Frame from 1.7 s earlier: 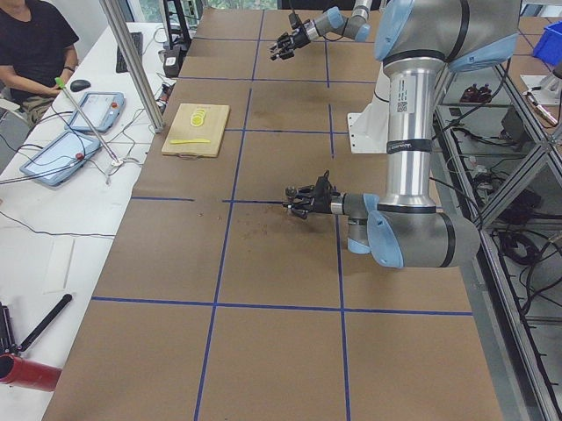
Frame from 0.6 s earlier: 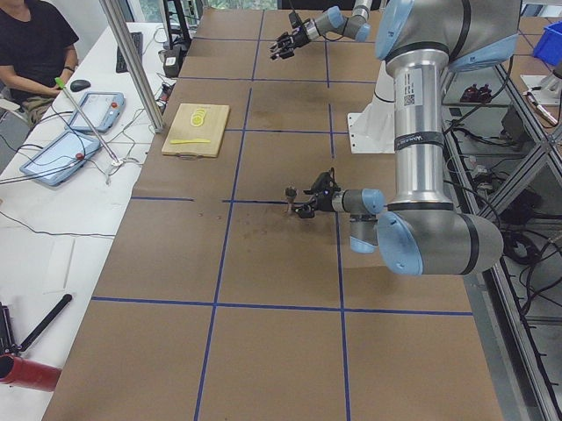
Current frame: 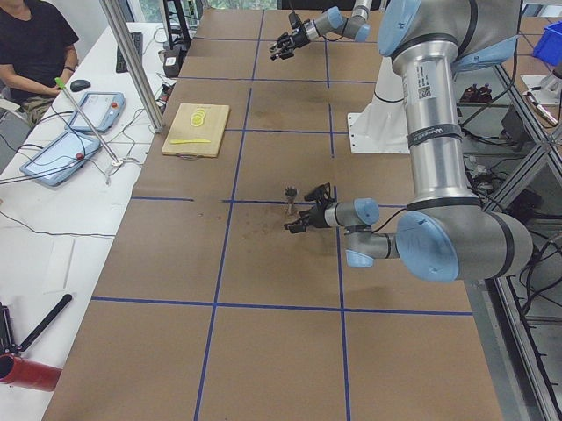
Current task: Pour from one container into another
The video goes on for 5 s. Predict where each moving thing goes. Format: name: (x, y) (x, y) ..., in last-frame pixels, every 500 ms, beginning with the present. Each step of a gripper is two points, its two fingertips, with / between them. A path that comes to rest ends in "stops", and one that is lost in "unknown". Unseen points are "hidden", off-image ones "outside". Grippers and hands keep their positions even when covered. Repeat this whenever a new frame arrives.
small clear glass cup: (275, 53) (274, 54) (274, 57) (275, 60) (275, 64) (279, 68) (283, 71) (285, 72) stops
robot's left gripper: (286, 224)/(300, 213) (266, 243)/(283, 233) (239, 255)/(256, 243) (216, 256)/(234, 240) (210, 247)/(227, 226) (211, 244)/(228, 223) stops
robot's right gripper: (271, 60)/(269, 53) (271, 61)/(269, 54) (271, 62)/(270, 55) (270, 66)/(270, 60) (271, 71)/(271, 66) (274, 74)/(274, 68) (279, 77)/(279, 72) (282, 77)/(282, 72) stops

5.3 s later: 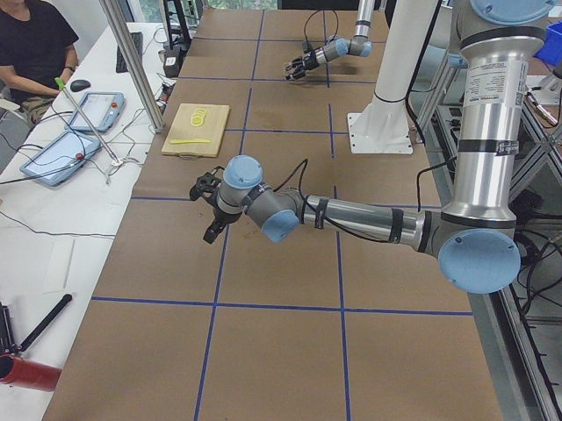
robot's left gripper: (211, 239)/(228, 218) (212, 239)/(229, 218) (212, 238)/(229, 217) (212, 238)/(228, 217) (212, 241)/(228, 219) (218, 247)/(234, 225) (228, 257)/(244, 235) (246, 276)/(260, 252) (252, 292)/(263, 265) (230, 293)/(242, 265) (210, 283)/(225, 256)
robot's right gripper: (286, 79)/(286, 71) (287, 80)/(286, 71) (288, 80)/(287, 71) (295, 73)/(293, 66) (300, 65)/(297, 59) (287, 46)/(285, 40) (272, 21)/(270, 13) (277, 6)/outside (280, 7)/outside stops

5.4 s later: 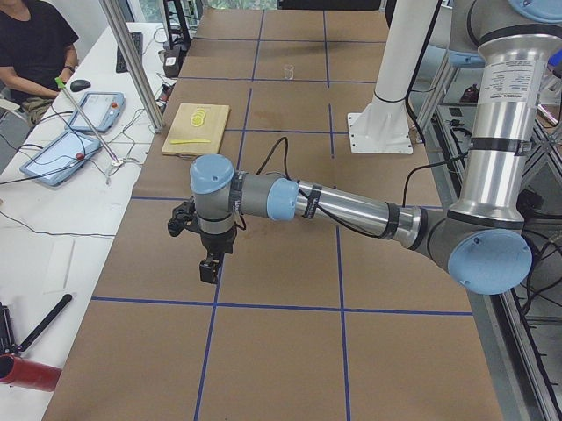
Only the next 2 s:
robot's left gripper: (214, 282)/(229, 254) (232, 277)/(245, 249) (230, 264)/(244, 237) (221, 254)/(236, 227) (213, 250)/(229, 223)

